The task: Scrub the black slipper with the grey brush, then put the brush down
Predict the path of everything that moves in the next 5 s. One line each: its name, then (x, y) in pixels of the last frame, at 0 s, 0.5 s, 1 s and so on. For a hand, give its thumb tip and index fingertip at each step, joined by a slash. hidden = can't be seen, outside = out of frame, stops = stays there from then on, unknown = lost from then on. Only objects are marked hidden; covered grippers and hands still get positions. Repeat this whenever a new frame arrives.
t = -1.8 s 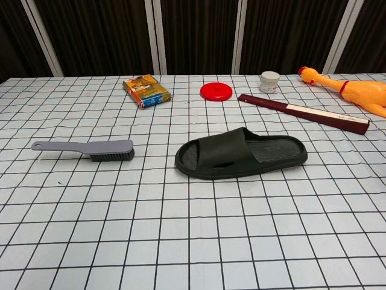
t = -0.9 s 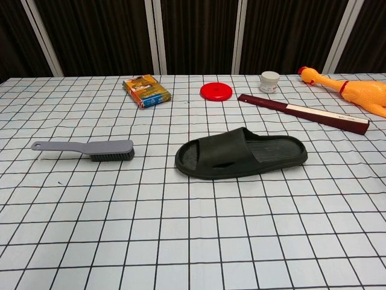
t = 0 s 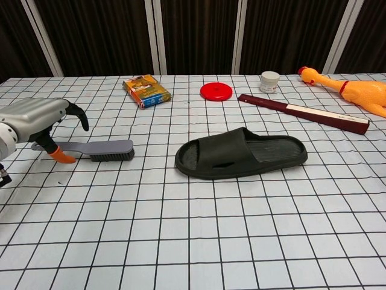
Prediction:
grey brush: (88, 149) (88, 149) (92, 149) (89, 149) (88, 150) (95, 143) (127, 129) (144, 122) (133, 117) (134, 120) (139, 125)
left robot hand: (74, 161)/(86, 130) (94, 166)/(105, 136) (110, 159)/(118, 140) (111, 157)/(118, 141) (112, 157)/(116, 140) (119, 148)/(121, 131) (150, 131)/(150, 114) (168, 122)/(168, 106) (160, 118)/(161, 102) (161, 119)/(162, 104) (164, 122)/(165, 109)
right robot hand: outside outside outside outside outside outside outside outside (347, 189)/(300, 168) (281, 173)/(236, 146) (278, 180)/(241, 152)

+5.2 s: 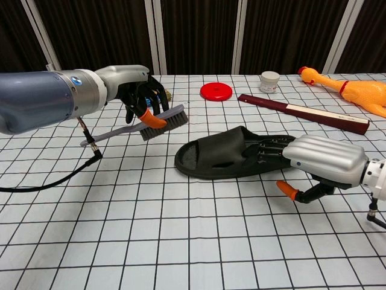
grey brush: (141, 127) (148, 138) (166, 144) (176, 139) (170, 139) (181, 138) (195, 136) (176, 143) (169, 118) (117, 129) (55, 165)
left robot hand: (166, 123)/(166, 111) (173, 135)/(174, 123) (191, 141)/(191, 128) (199, 136)/(199, 124) (195, 137)/(194, 124) (206, 134)/(204, 121) (219, 132)/(217, 119) (201, 139)/(199, 126) (192, 112)/(191, 98) (144, 126)/(147, 111) (85, 167)/(92, 152)
right robot hand: (277, 182)/(242, 155) (271, 185)/(236, 156) (274, 186)/(239, 156) (276, 187)/(241, 157) (277, 189)/(241, 159) (279, 191)/(242, 160) (282, 190)/(245, 159) (283, 188)/(246, 159) (291, 182)/(255, 159) (320, 176)/(283, 135) outside

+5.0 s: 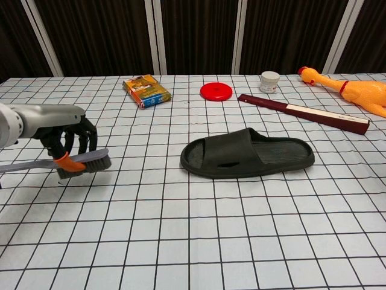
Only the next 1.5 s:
grey brush: (55, 165) (49, 172) (59, 173) (59, 173)
left robot hand: (85, 167)/(92, 152) (75, 183)/(86, 163) (79, 192)/(113, 137) outside

